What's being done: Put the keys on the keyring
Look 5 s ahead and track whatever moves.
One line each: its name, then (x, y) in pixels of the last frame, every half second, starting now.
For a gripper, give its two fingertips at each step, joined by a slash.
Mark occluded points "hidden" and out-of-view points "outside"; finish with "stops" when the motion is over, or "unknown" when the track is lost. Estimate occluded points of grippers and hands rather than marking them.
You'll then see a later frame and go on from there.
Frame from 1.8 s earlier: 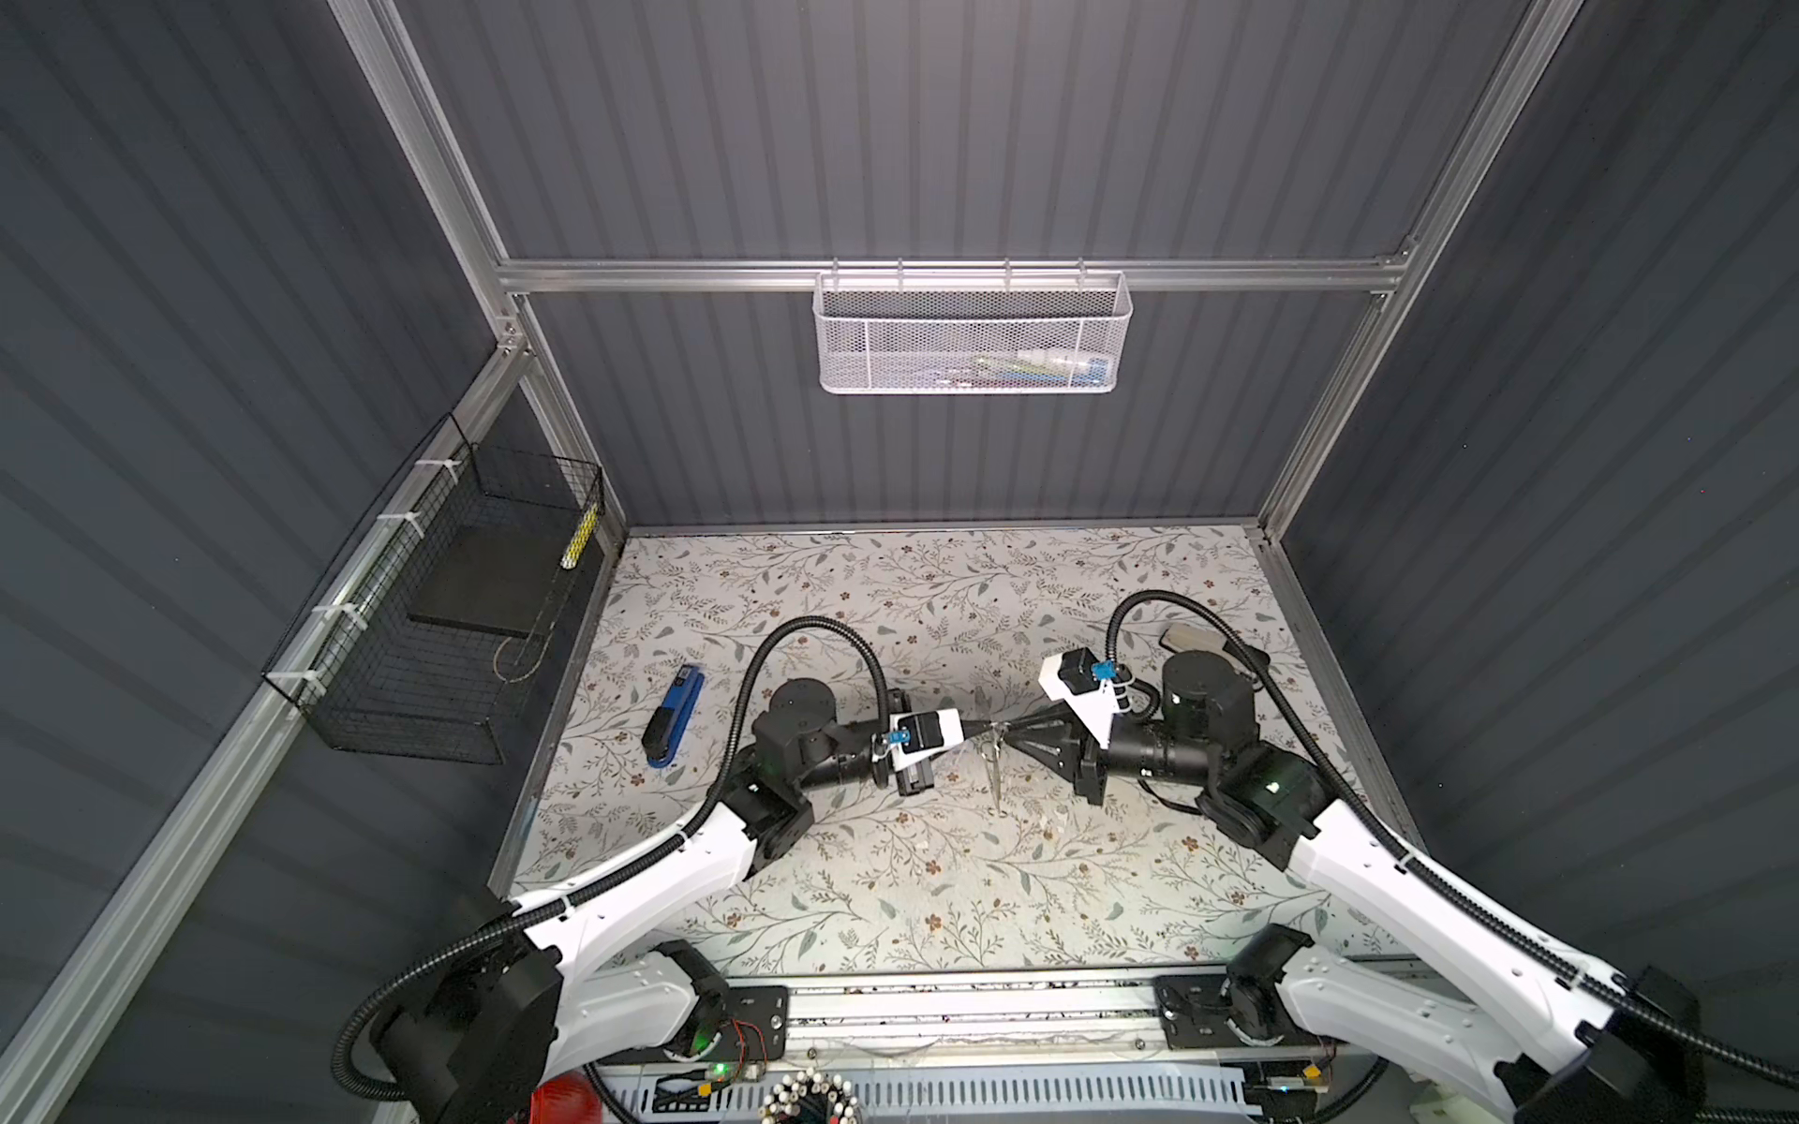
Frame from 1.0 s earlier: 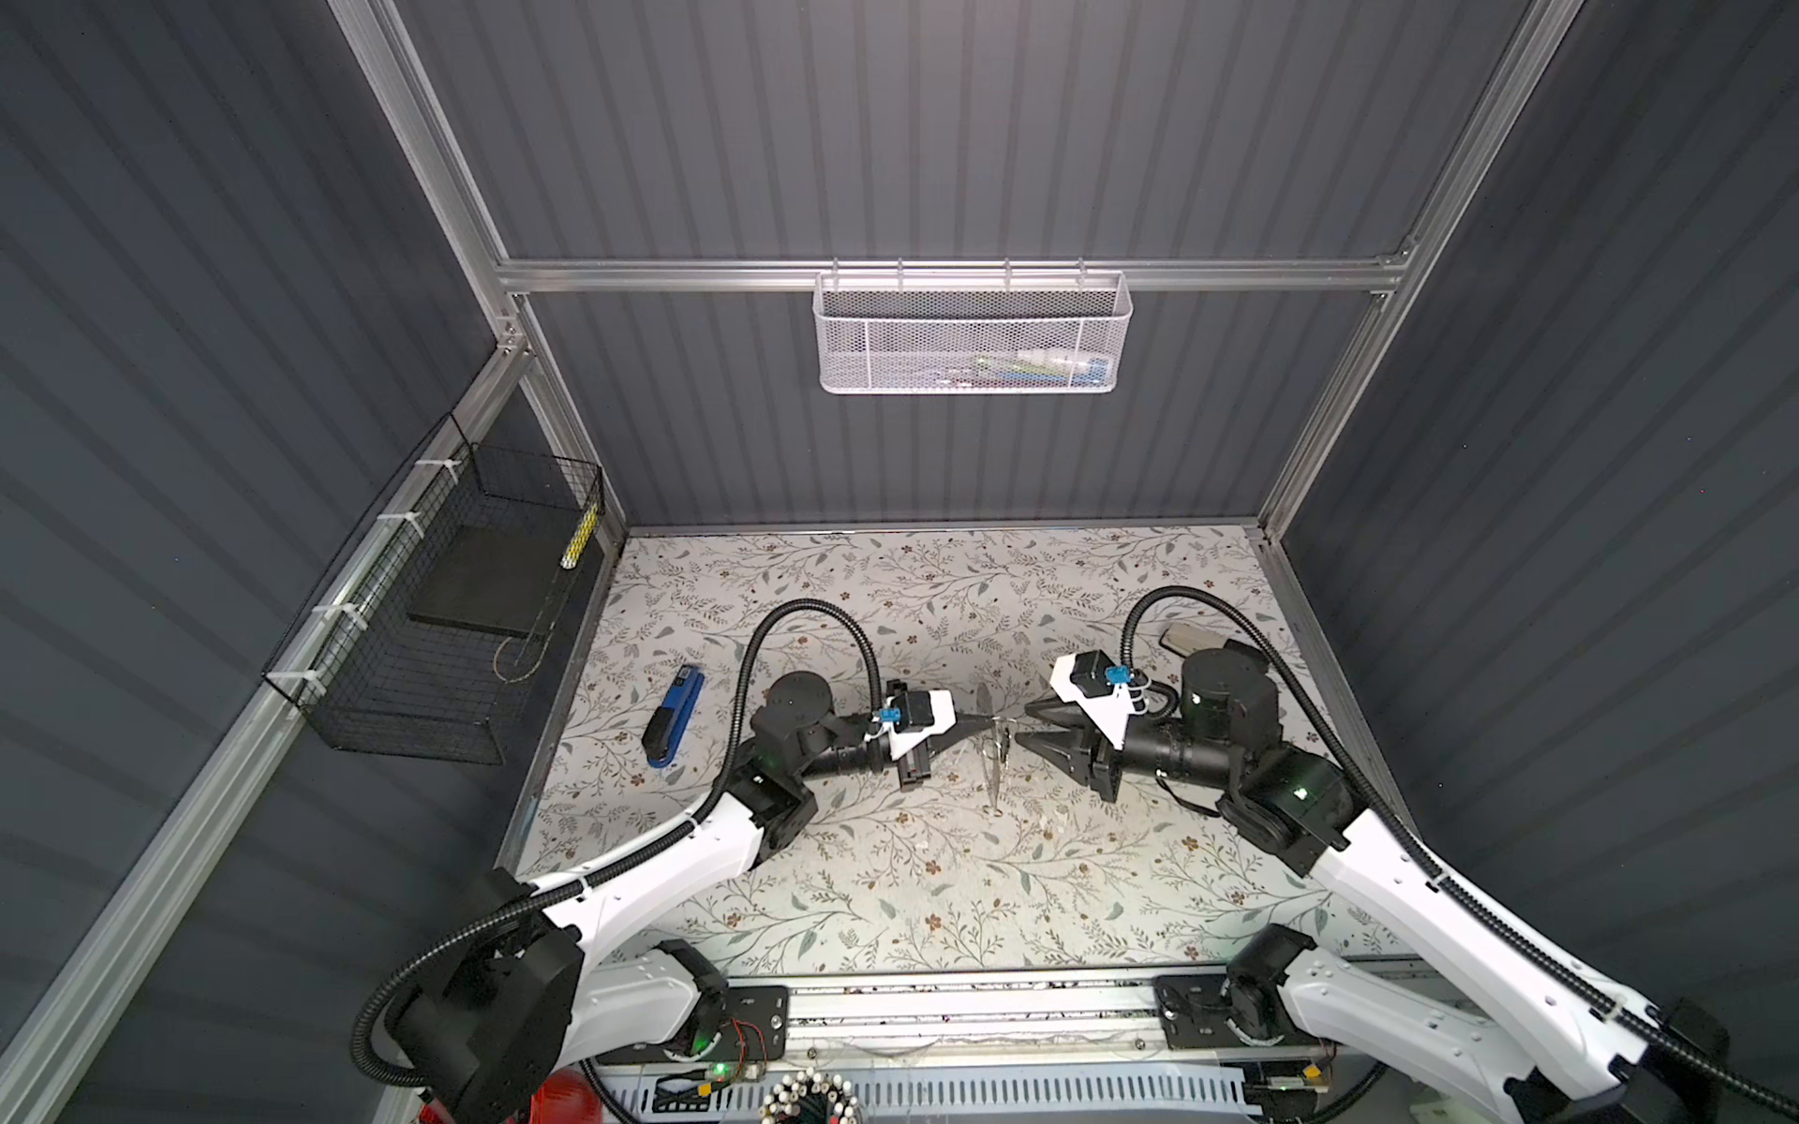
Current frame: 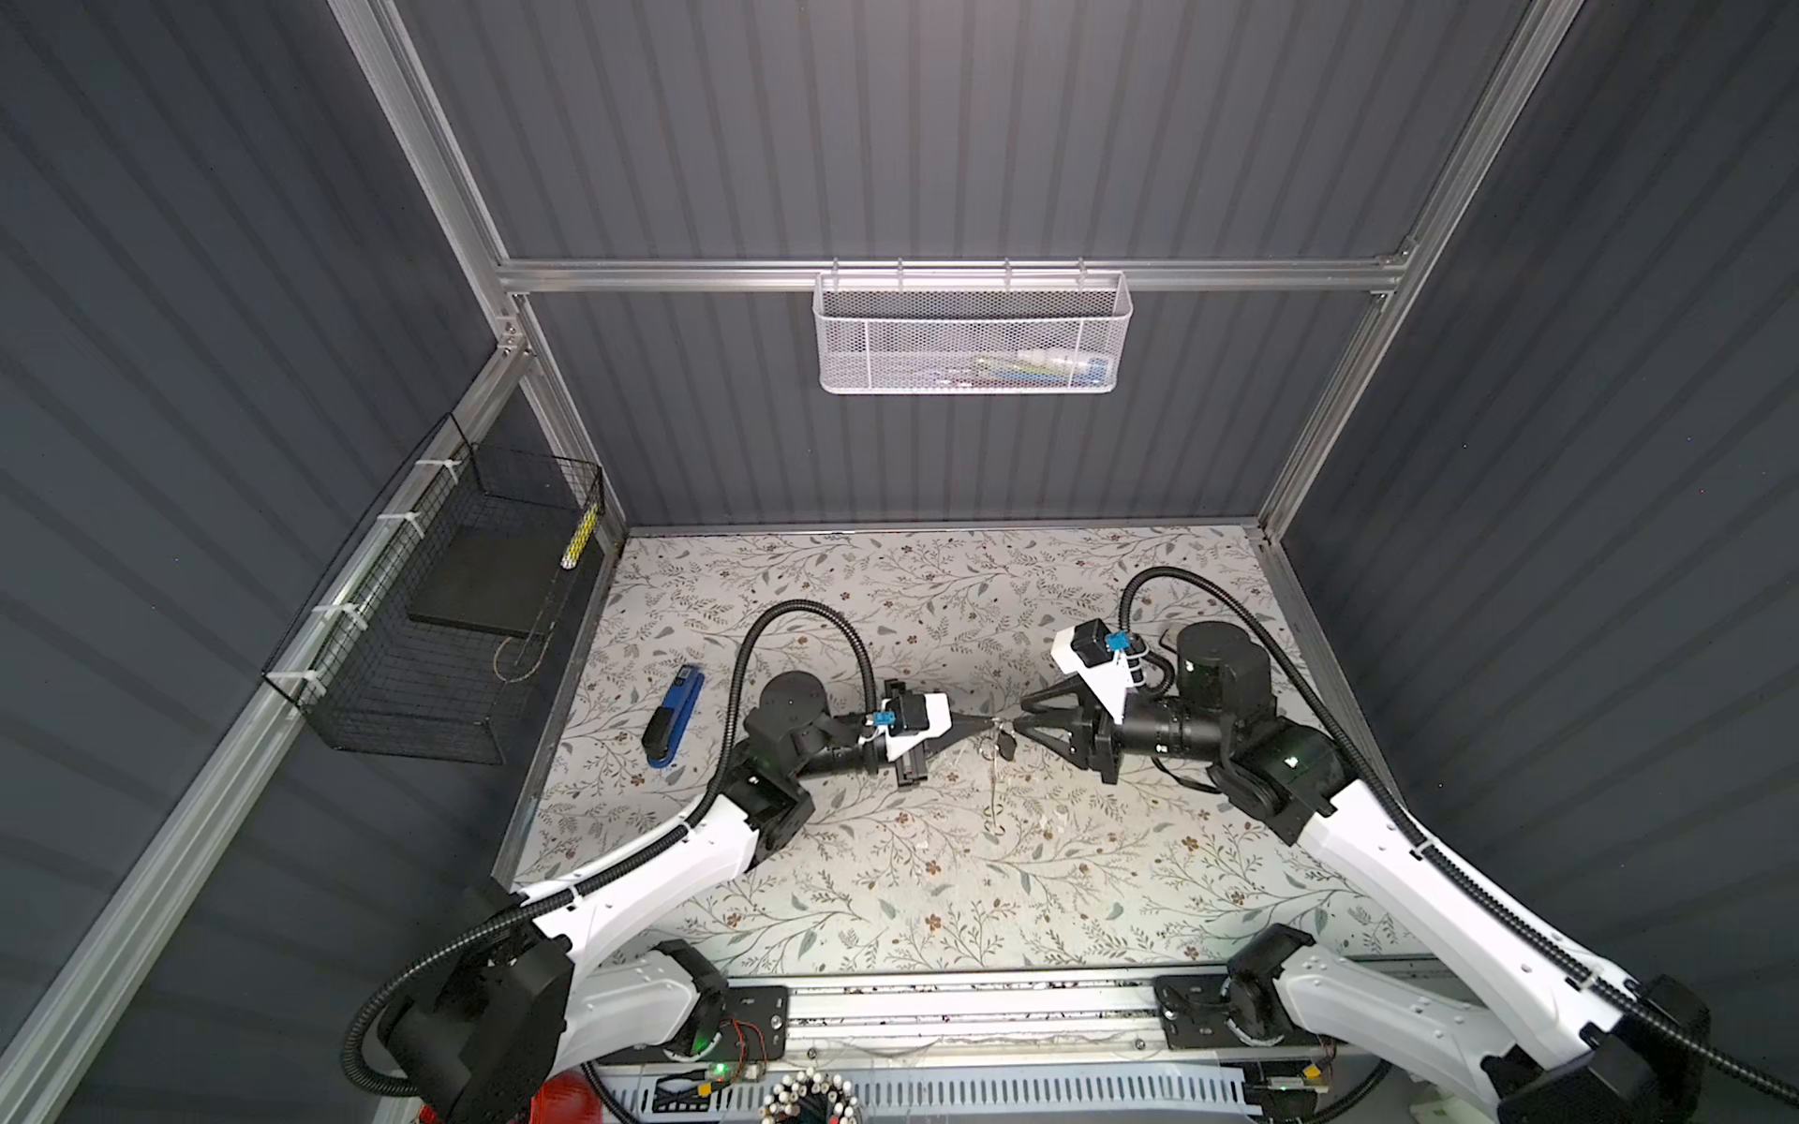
robot's left gripper: (992, 722)/(992, 723) (989, 711)/(989, 712) (988, 708)/(988, 709) (987, 699)/(988, 699) (986, 696)/(987, 696) (992, 689)/(993, 689) (999, 686)/(999, 687) (999, 684)/(999, 685) (1003, 698)/(1004, 699) stops

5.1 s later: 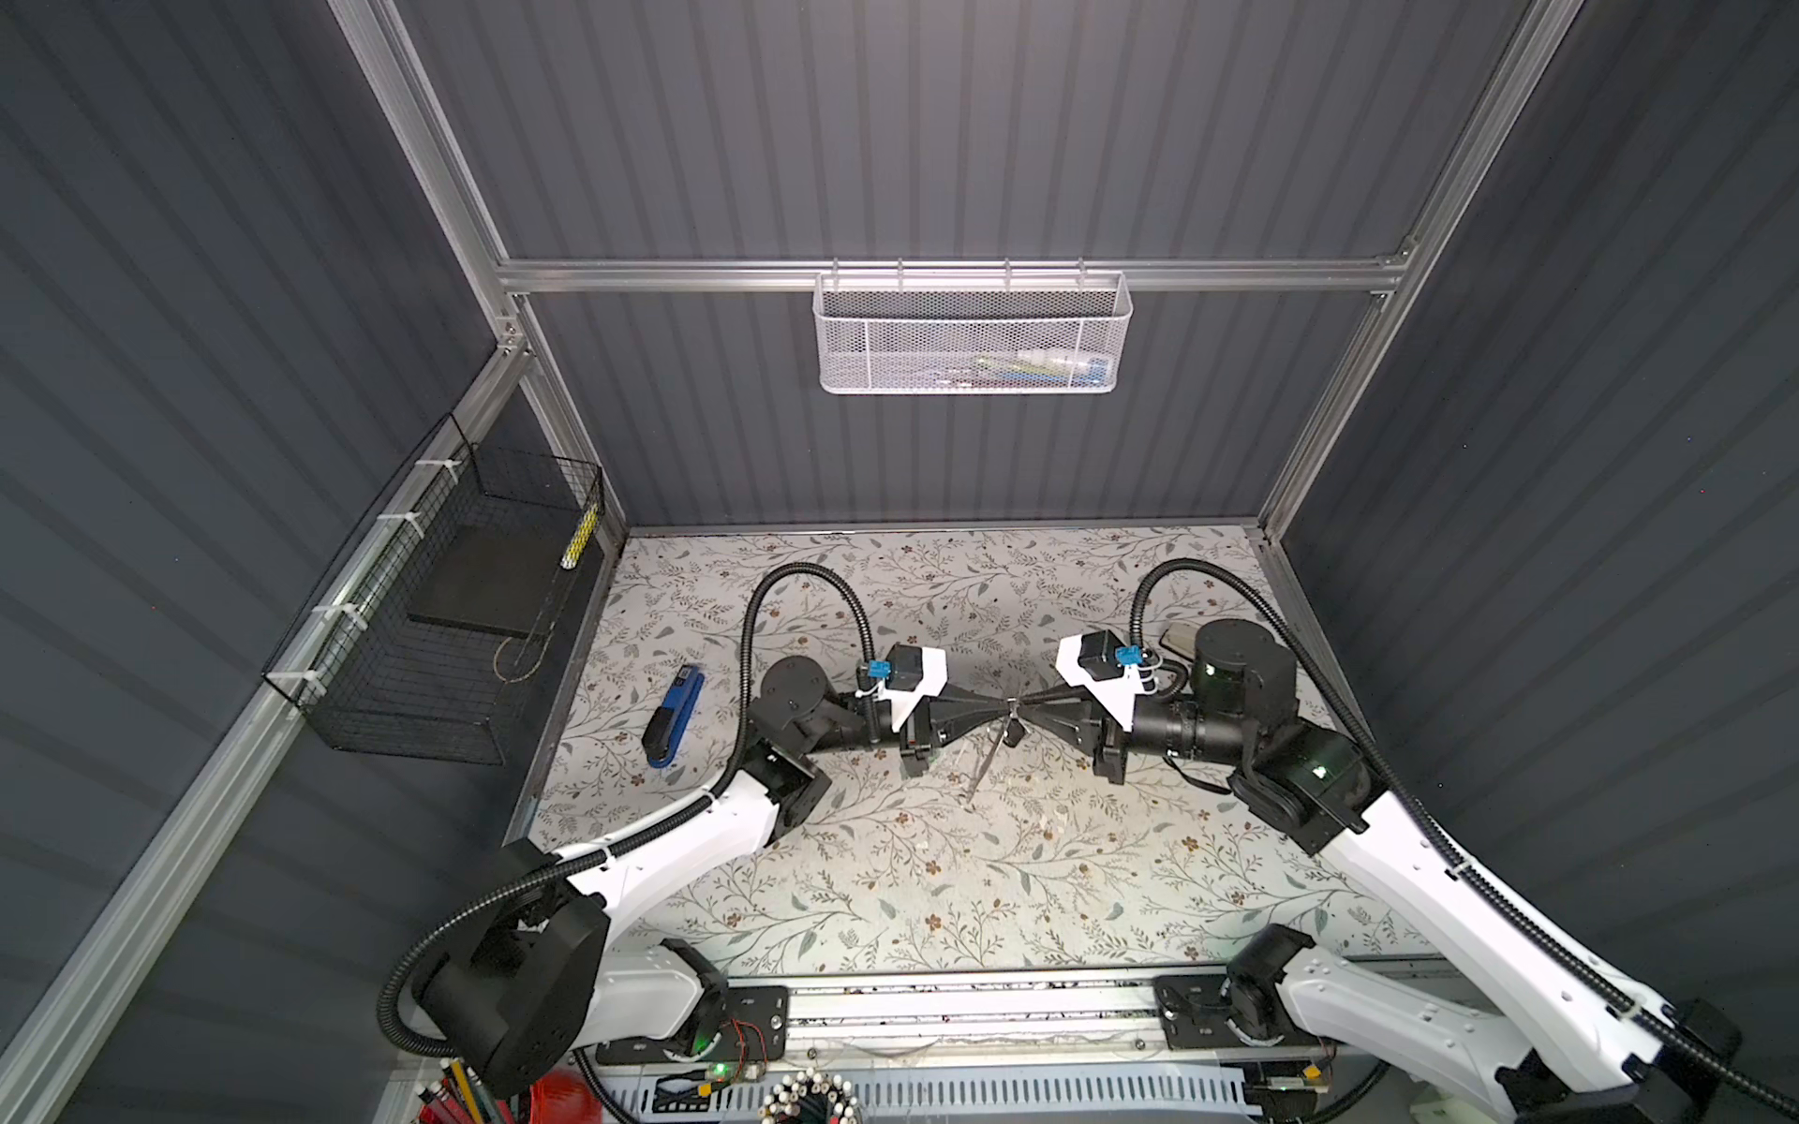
flat metal keyring plate: (989, 750) (1006, 750) (1007, 759) (1008, 767) (1009, 776) (1012, 762) (1014, 747) (1024, 715) (1037, 692) (1042, 673) (1029, 660)
black-headed key: (1015, 733) (1015, 733) (1019, 744) (1022, 754) (1026, 764) (1031, 750) (1036, 736) (1043, 698) (1051, 670) (1056, 648) (1057, 641)
robot's left gripper: (1009, 708)/(1009, 709) (1011, 710)/(1011, 711) (1003, 692)/(1005, 716) (1020, 720)/(1020, 742) (1022, 726)/(1021, 737) (1025, 731)/(1025, 732) (1025, 708)/(1026, 709) (1040, 665)/(1040, 666) (1053, 644)/(1053, 644) (1049, 619)/(1050, 620) (1051, 610)/(1052, 610)
robot's right gripper: (1020, 709)/(1021, 702) (1021, 709)/(1021, 709) (1026, 732)/(1026, 731) (1029, 740)/(1030, 740) (1029, 741)/(1029, 741) (1033, 742)/(1040, 720) (1050, 749)/(1066, 720) (1054, 714)/(1075, 685) (1047, 675)/(1077, 638) (1051, 650)/(1087, 618) (1041, 639)/(1075, 611)

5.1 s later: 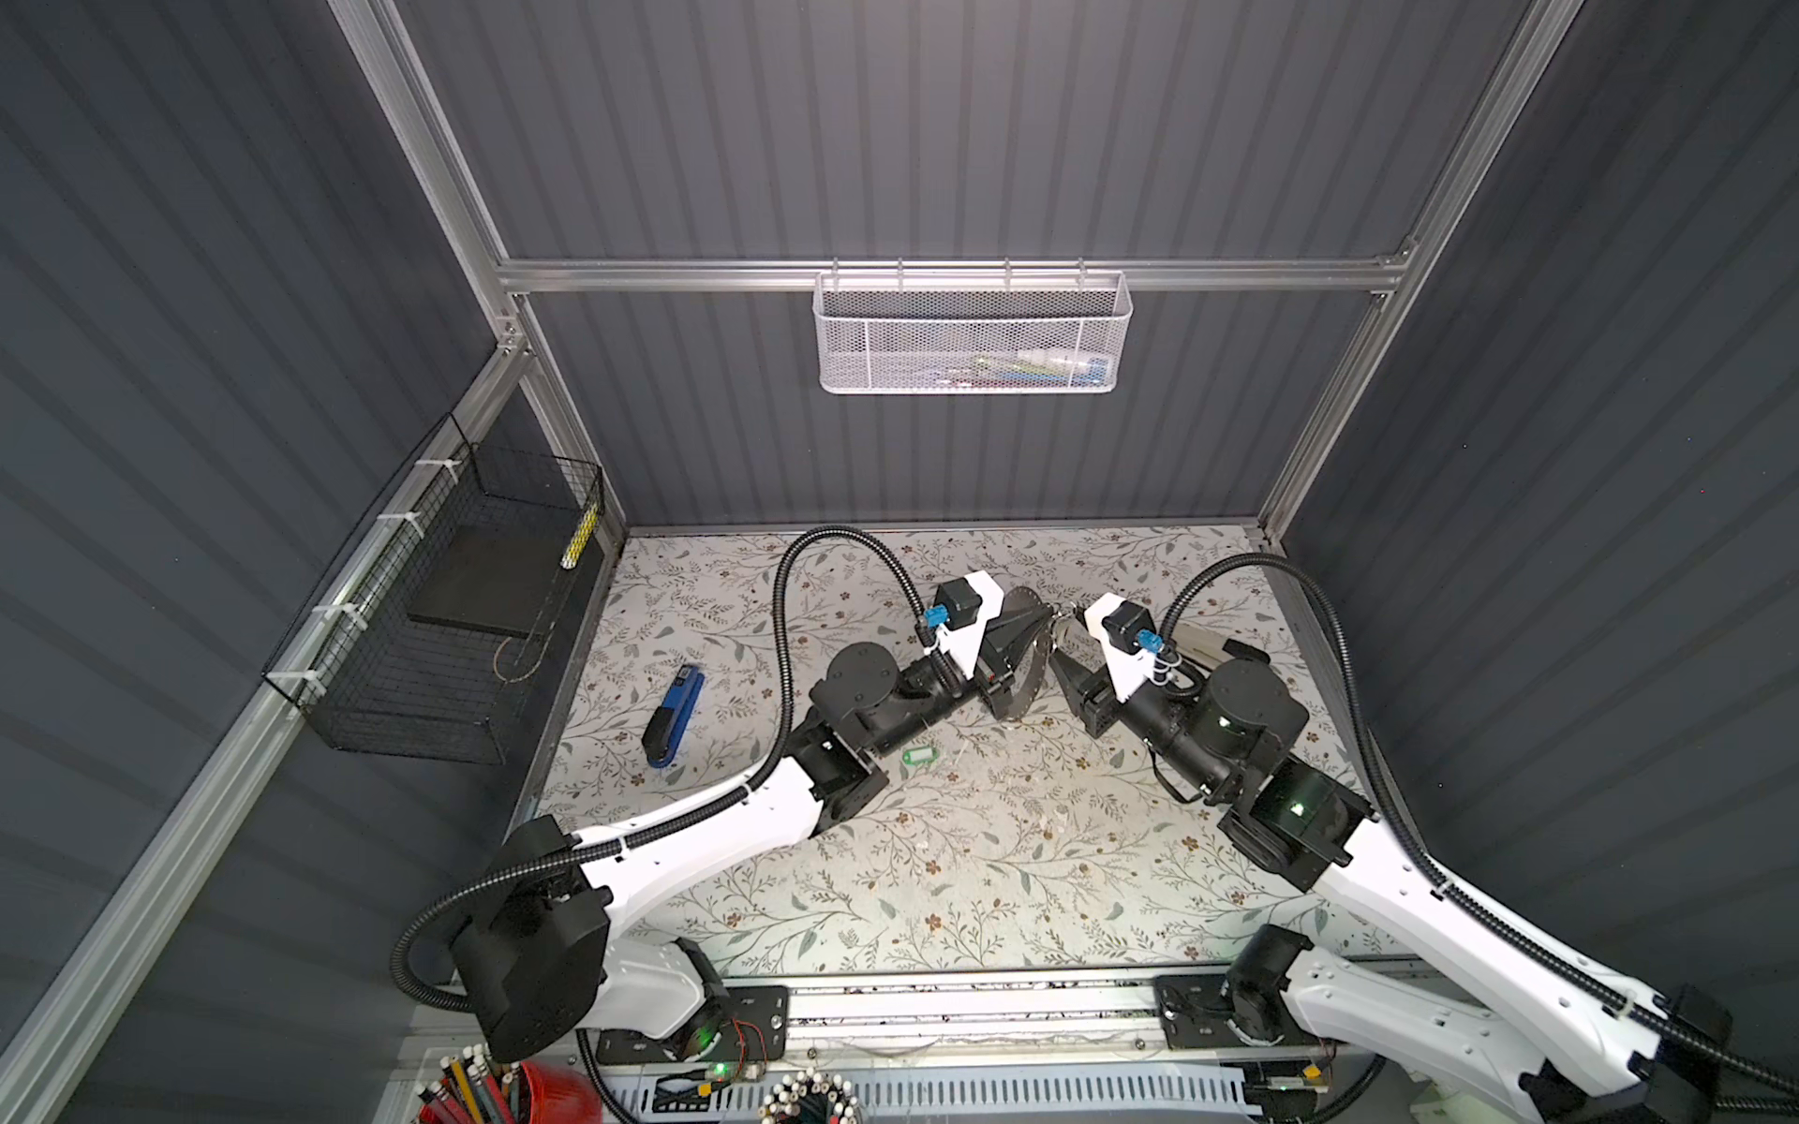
flat metal keyring plate: (1026, 658) (1054, 677) (1054, 683) (1058, 688) (1069, 687) (1067, 690) (1049, 693) (1055, 692) (1038, 684) stops
robot's right gripper: (1040, 639)/(1074, 611) (1068, 670)/(1092, 643) (1086, 662)/(1097, 653) (1094, 632)/(1101, 629) (1085, 630)/(1089, 628) (1086, 629)/(1086, 629) (1081, 632)/(1081, 632) (1072, 635)/(1072, 635) (1063, 633)/(1063, 633) (1060, 635)/(1062, 634) (1089, 669)/(1111, 651)

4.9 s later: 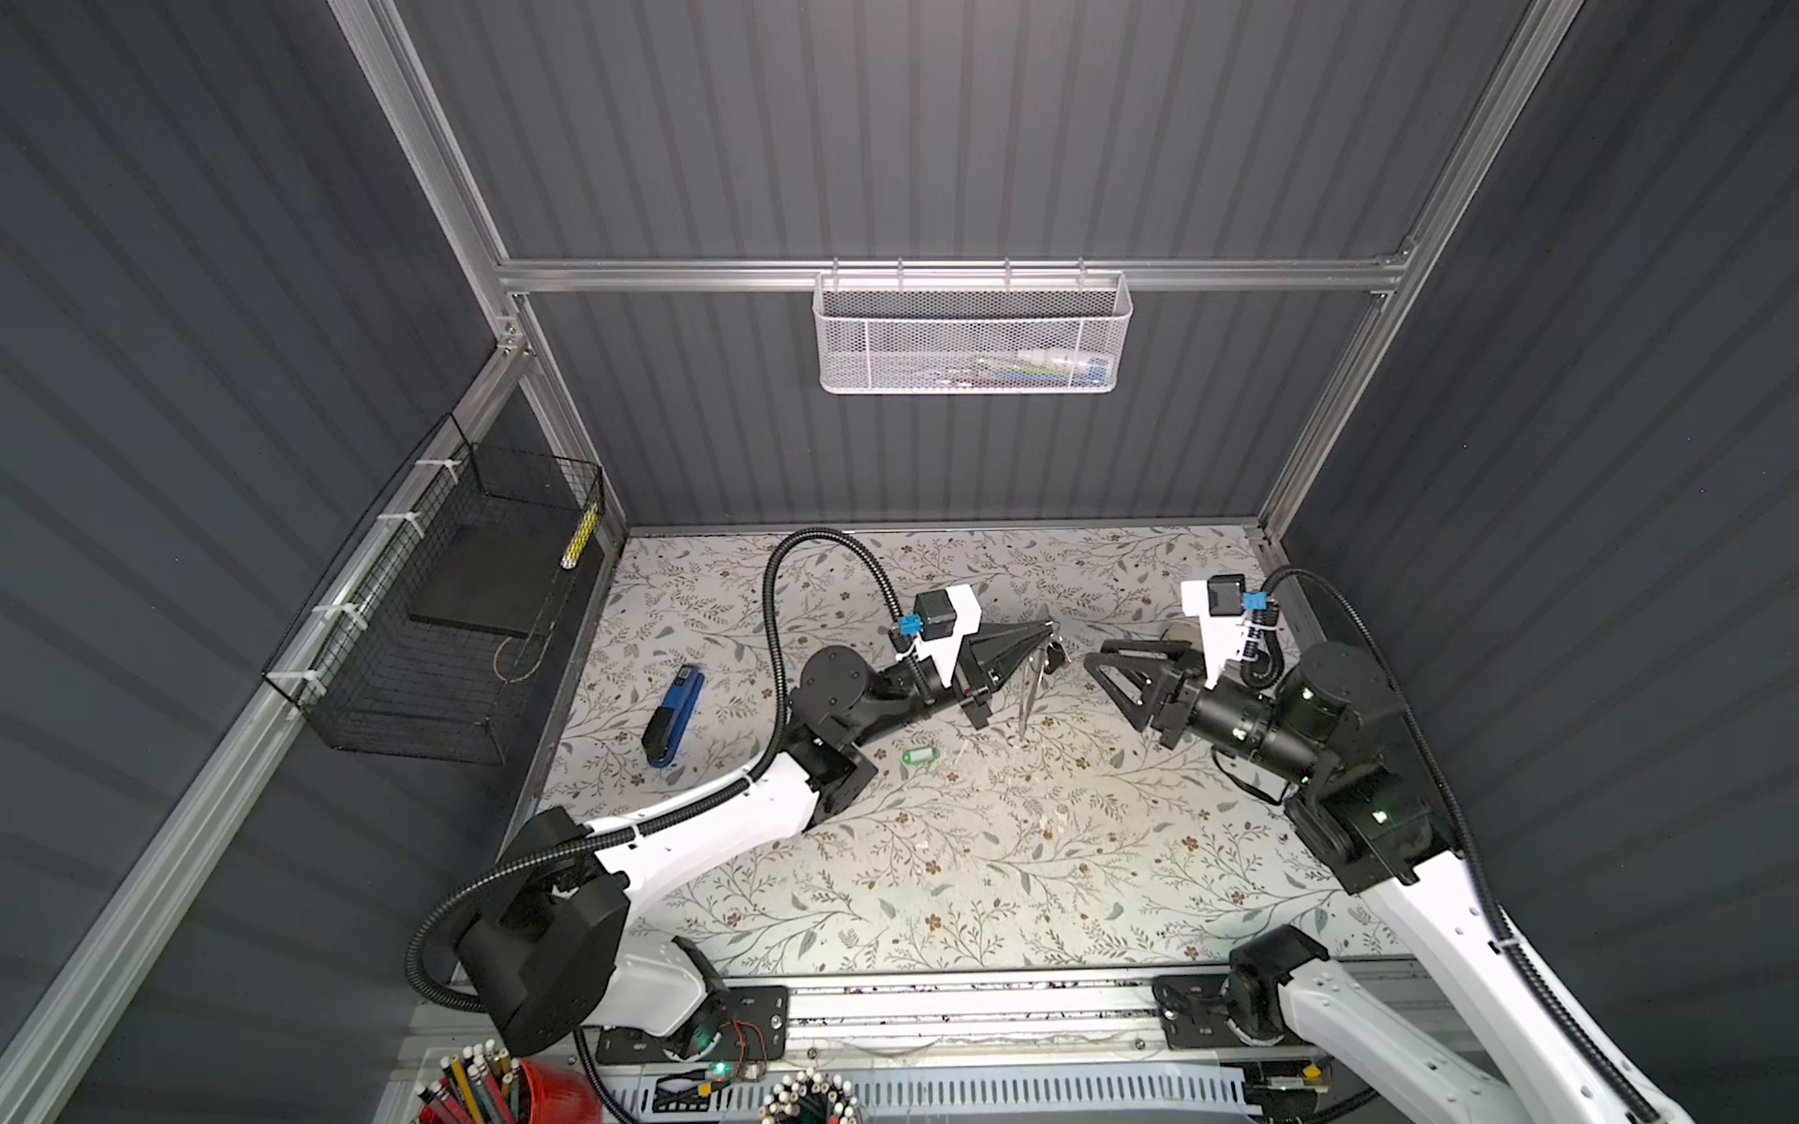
flat metal keyring plate: (1034, 680) (1043, 683) (1039, 692) (1040, 707) (1041, 720) (1040, 724) (1040, 728) (1042, 737) (1043, 748) stops
black-headed key: (1054, 655) (1060, 666) (1063, 673) (1064, 686) (1059, 701) (1057, 707) (1057, 710) (1060, 718) (1062, 728) stops
robot's left gripper: (1048, 626)/(1049, 627) (1049, 631)/(1050, 632) (1050, 634)/(1050, 635) (1052, 651)/(1052, 651) (1053, 663)/(1053, 664) (1055, 670)/(1055, 670) (1055, 674)/(1055, 675) (1050, 654)/(1054, 680) (1054, 663)/(1055, 689) (1057, 682)/(1056, 705) (1061, 701)/(1060, 708)
robot's right gripper: (1087, 658)/(1102, 646) (1057, 699)/(1087, 668) (1077, 666)/(1095, 649) (1094, 667)/(1102, 654) (1068, 690)/(1074, 674) (1063, 683)/(1067, 669) (1060, 679)/(1060, 677) (1060, 692)/(1060, 692) (1065, 696)/(1065, 696) stops

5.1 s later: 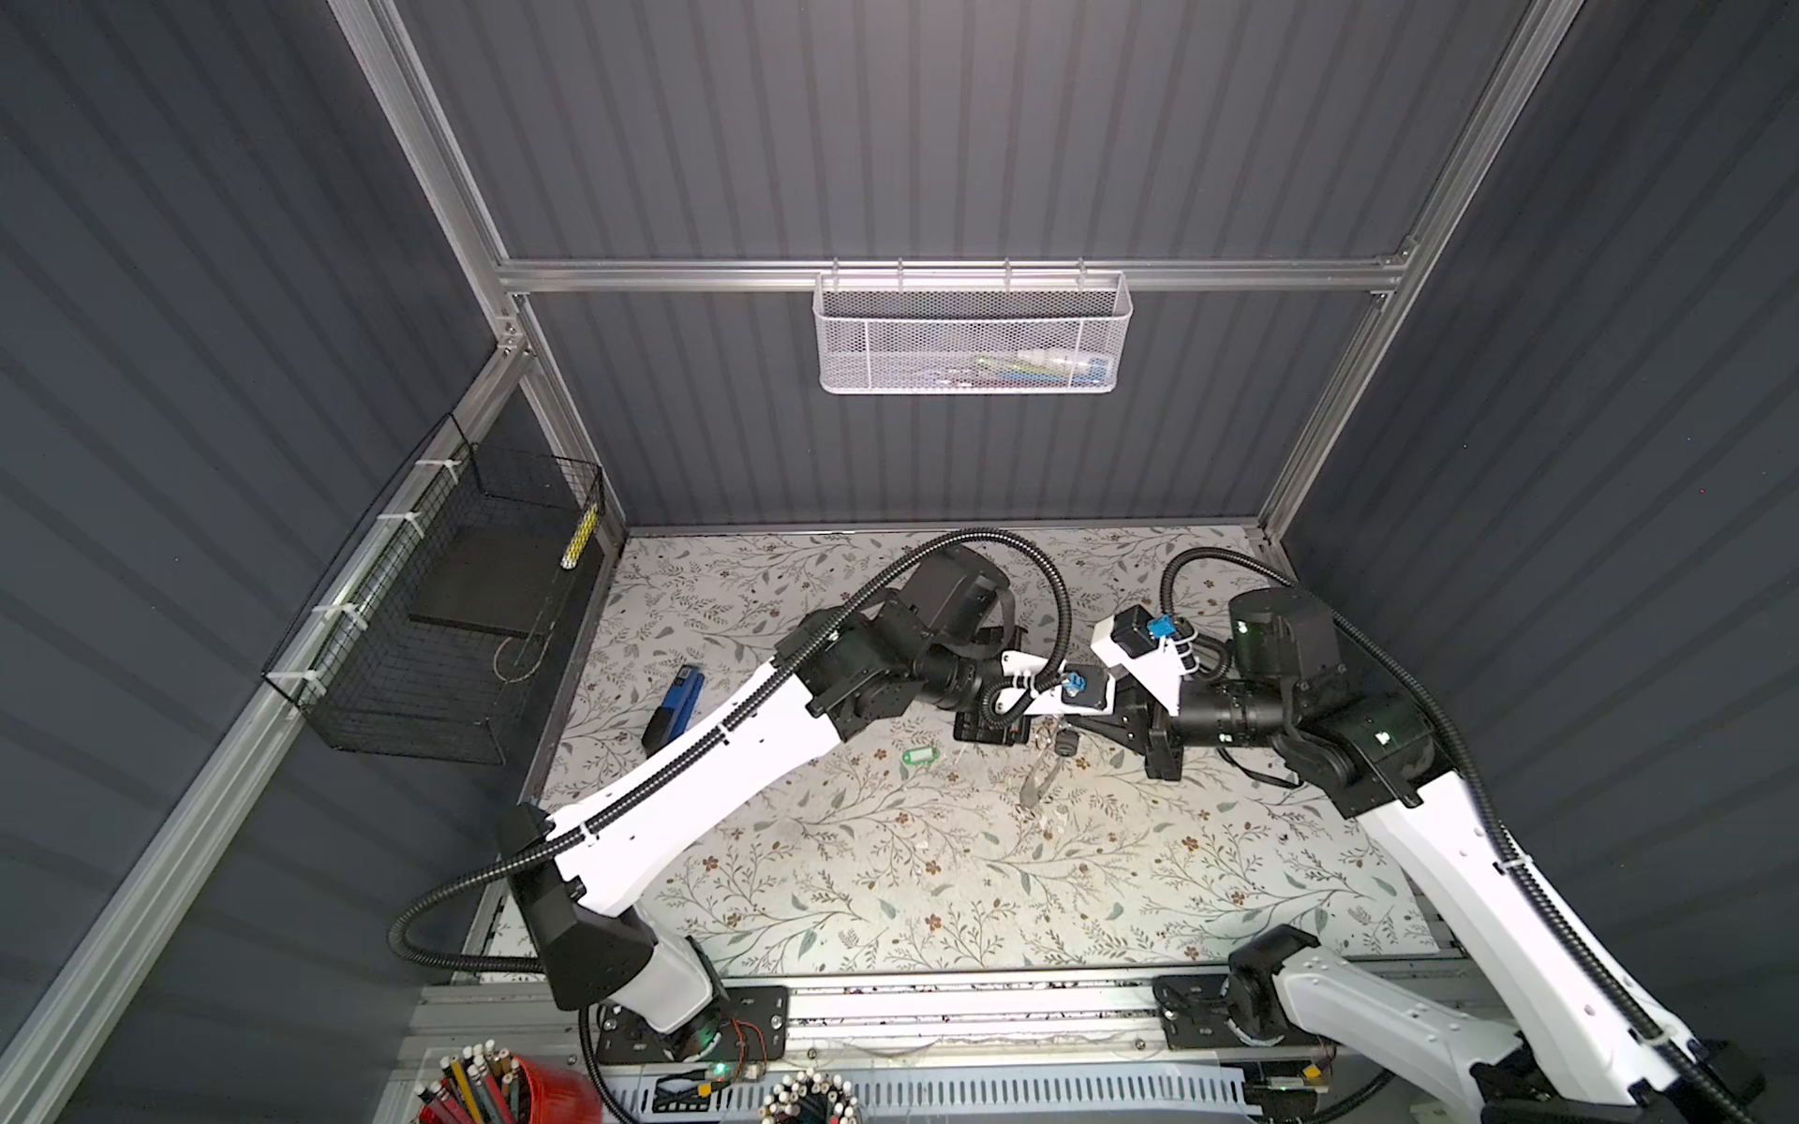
flat metal keyring plate: (1046, 756) (1043, 762) (1023, 725) (1029, 708) (1031, 708) (1027, 708) (1020, 700) (1020, 705) (1046, 717) (1048, 728) (1040, 742)
black-headed key: (1065, 742) (1060, 753) (1057, 717) (1057, 686) (1055, 684) (1052, 685) (1043, 686) (1048, 686) (1060, 697) (1062, 705) (1057, 719)
robot's left gripper: (1062, 705)/(1061, 708) (1054, 717)/(1054, 718) (1036, 681)/(1036, 682) (1045, 661)/(1045, 661) (1047, 656)/(1047, 657) (1044, 650)/(1044, 651) (1044, 651)/(1044, 652) (1042, 653)/(1043, 653) (1048, 666)/(1049, 667) (1052, 676)/(1052, 677) (1052, 682)/(1052, 683)
robot's right gripper: (1067, 715)/(1067, 714) (1070, 720)/(1077, 693) (1076, 734)/(1093, 694) (1061, 708)/(1077, 674) (1047, 689)/(1059, 663) (1045, 679)/(1046, 676) (1035, 683)/(1036, 681) (1045, 711)/(1055, 678) (1079, 693)/(1088, 671) stops

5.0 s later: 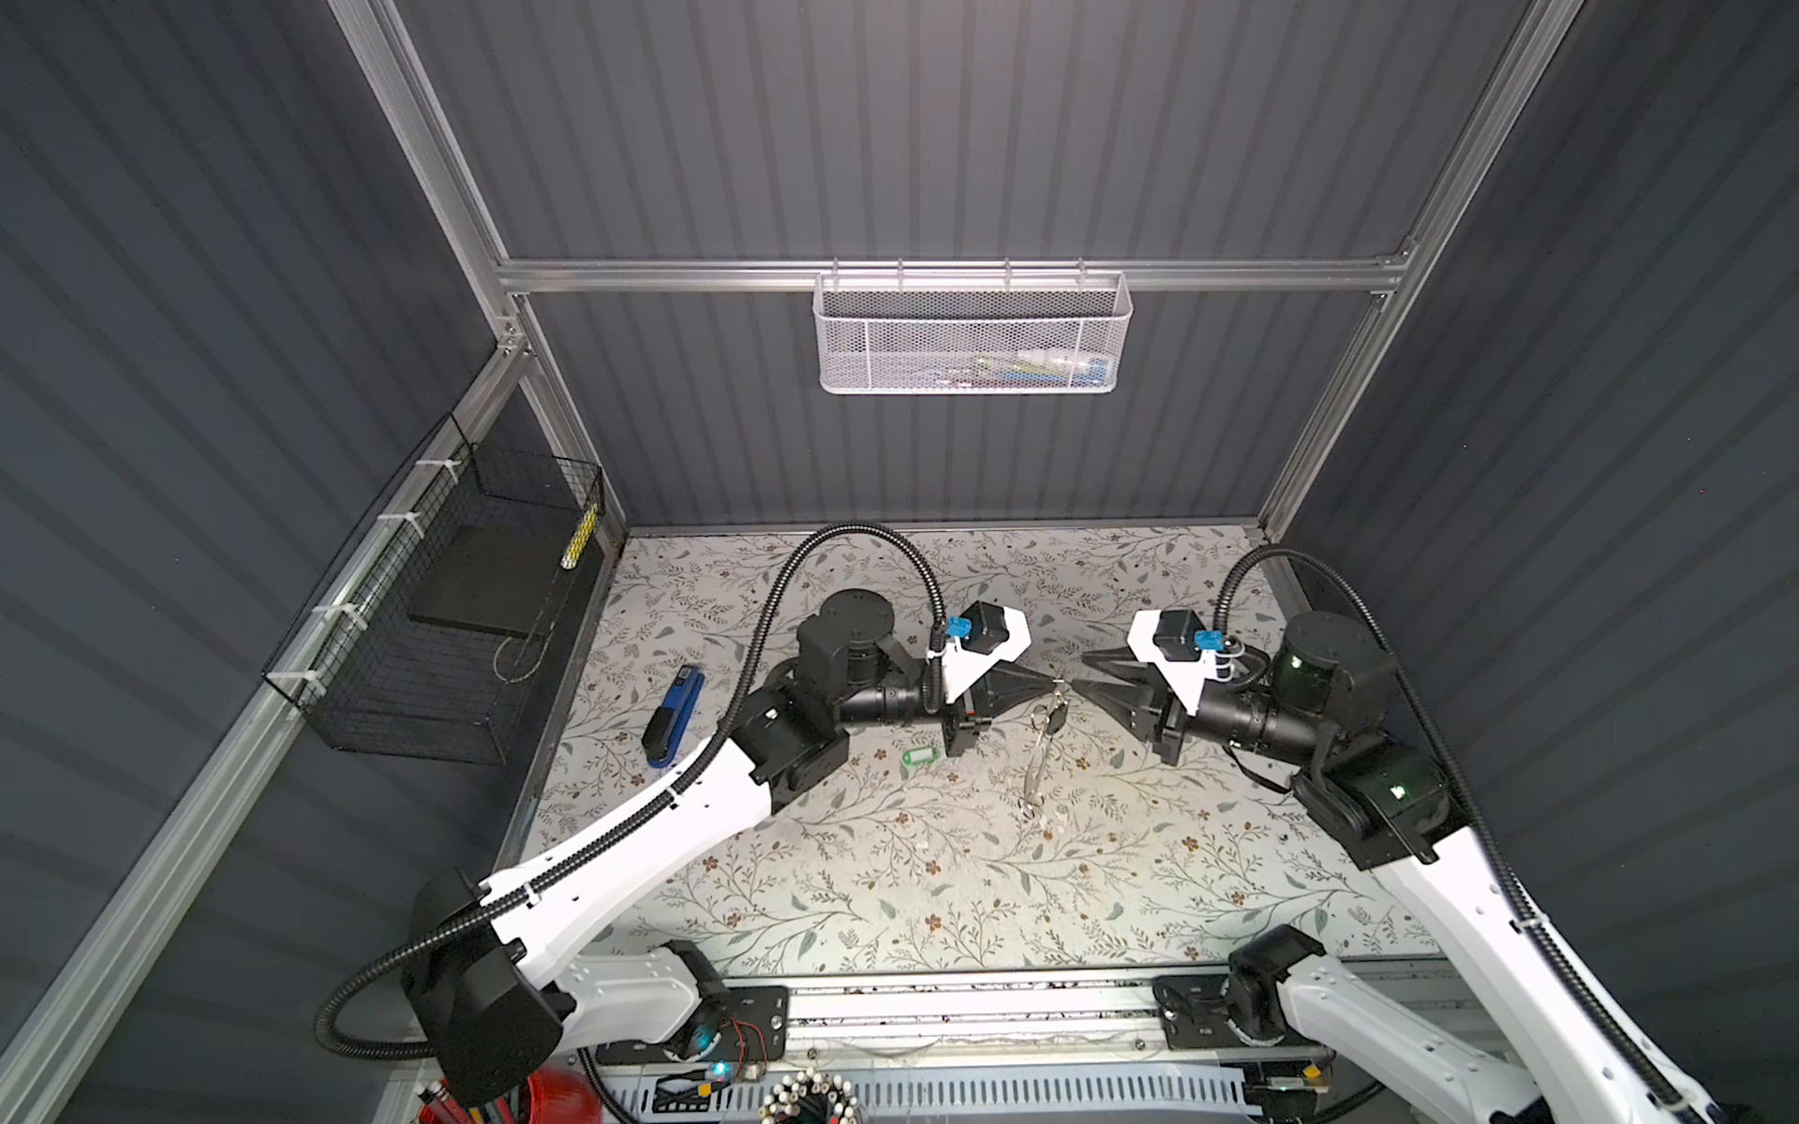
black-headed key: (1057, 719) (1057, 714) (1065, 714) (1065, 719) (1061, 735) (1069, 741) (1071, 751) (1070, 754) (1065, 757) (1063, 750) (1069, 731)
robot's left gripper: (1052, 682)/(1052, 683) (1052, 680)/(1053, 681) (1054, 682)/(1055, 682) (1056, 689)/(1056, 690) (1043, 663)/(1048, 686) (1046, 684)/(1048, 705) (1064, 701)/(1065, 721) (1061, 712)/(1062, 727) (1063, 722)/(1063, 723) (1059, 726)/(1059, 727) (1053, 698)/(1053, 699)
robot's right gripper: (1073, 683)/(1082, 659) (1068, 689)/(1075, 669) (1064, 693)/(1069, 673) (1062, 690)/(1063, 687) (1066, 703)/(1066, 702) (1072, 714)/(1072, 713) (1073, 725)/(1073, 725) (1071, 727)/(1071, 726) (1071, 730)/(1071, 730) (1079, 736)/(1090, 699) (1070, 745)/(1087, 708)

